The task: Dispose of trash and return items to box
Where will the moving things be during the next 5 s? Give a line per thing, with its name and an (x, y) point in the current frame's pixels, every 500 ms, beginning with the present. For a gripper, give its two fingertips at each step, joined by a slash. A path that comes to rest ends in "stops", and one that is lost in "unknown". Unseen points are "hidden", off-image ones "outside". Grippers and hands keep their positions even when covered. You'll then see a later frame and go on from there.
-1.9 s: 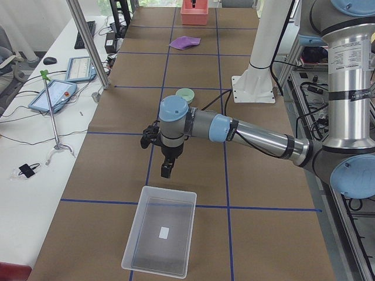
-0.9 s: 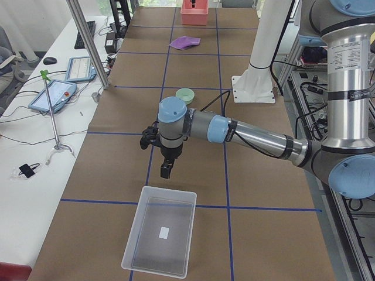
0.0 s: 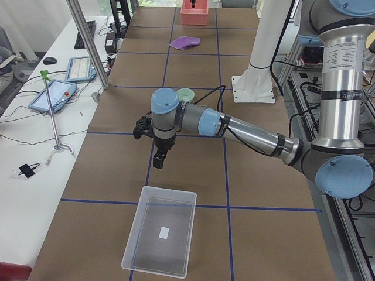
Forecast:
yellow cup: hidden hidden (176, 117) (176, 117) (176, 117) (176, 117) (171, 121) (166, 127) (160, 132) (147, 169) (146, 190)
robot's left gripper: (160, 167)/(168, 150) (164, 144)/(169, 129) (169, 122)/(172, 109) (169, 123)/(171, 111) (171, 125)/(172, 113) (175, 125)/(176, 115) (177, 121)/(177, 120) (169, 118)/(169, 118) (157, 138)/(157, 138) (142, 178)/(142, 177) (139, 205)/(140, 205)
robot's right gripper: (192, 8)/(191, 3) (192, 8)/(190, 3) (191, 9)/(189, 4) (192, 9)/(190, 4) (192, 9)/(190, 5) (192, 10)/(190, 5) (188, 11)/(186, 7) (185, 19)/(184, 14) (183, 28)/(182, 24) (185, 32)/(184, 27) (185, 34)/(184, 29)

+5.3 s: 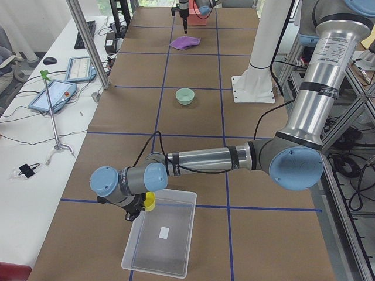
yellow cup: (147, 201) (153, 205) (154, 206) stops
purple cloth: (185, 42) (185, 42) (185, 42) (185, 42) (185, 42) (185, 42) (184, 28) (184, 12) (192, 1) hidden hidden
robot's left gripper: (144, 210)/(144, 209) (151, 214)/(151, 213) (152, 215)/(152, 215) (150, 215)/(152, 210) (142, 210)/(149, 193) (140, 184)/(145, 165) (152, 144)/(152, 128) (168, 120)/(166, 108) (179, 109)/(176, 98) (185, 107)/(182, 97) (186, 106)/(184, 100)
robot's right gripper: (186, 35)/(185, 30) (186, 36)/(185, 31) (185, 39)/(183, 33) (184, 41)/(183, 36) (185, 43)/(185, 38) (185, 42)/(185, 40) (182, 31)/(182, 31) (181, 9)/(181, 9) outside outside outside

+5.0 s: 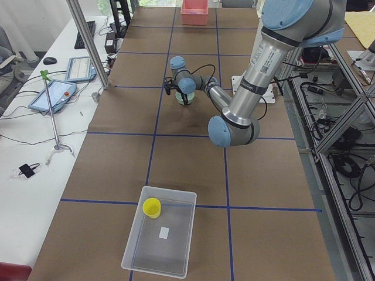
light green bowl: (185, 96) (181, 96) (175, 114) (169, 145) (162, 176) (160, 200) (160, 222) (160, 243) stops
robot's left gripper: (186, 106)/(184, 100) (184, 102)/(184, 102) (177, 104)/(177, 104) (166, 129)/(166, 129) (156, 177)/(156, 177) (152, 233)/(152, 232) (153, 251)/(153, 250) (157, 255)/(157, 252) (145, 250)/(149, 235) (142, 198)/(147, 180) (157, 158)/(161, 142)
robot's right gripper: outside outside outside (179, 7)/(178, 2) (179, 12)/(179, 7) (180, 13)/(179, 8) (180, 13)/(179, 8) (180, 13)/(179, 8) (180, 13)/(179, 8) (181, 13)/(180, 8) (183, 11)/(182, 6)

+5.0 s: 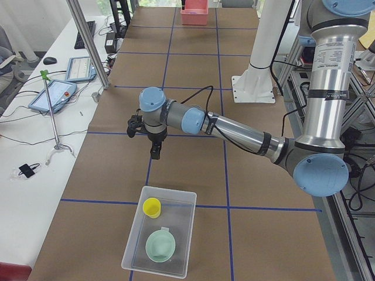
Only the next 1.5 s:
robot's left gripper: (157, 158)/(161, 142) (160, 156)/(164, 139) (164, 162)/(167, 145) (164, 168)/(167, 151)

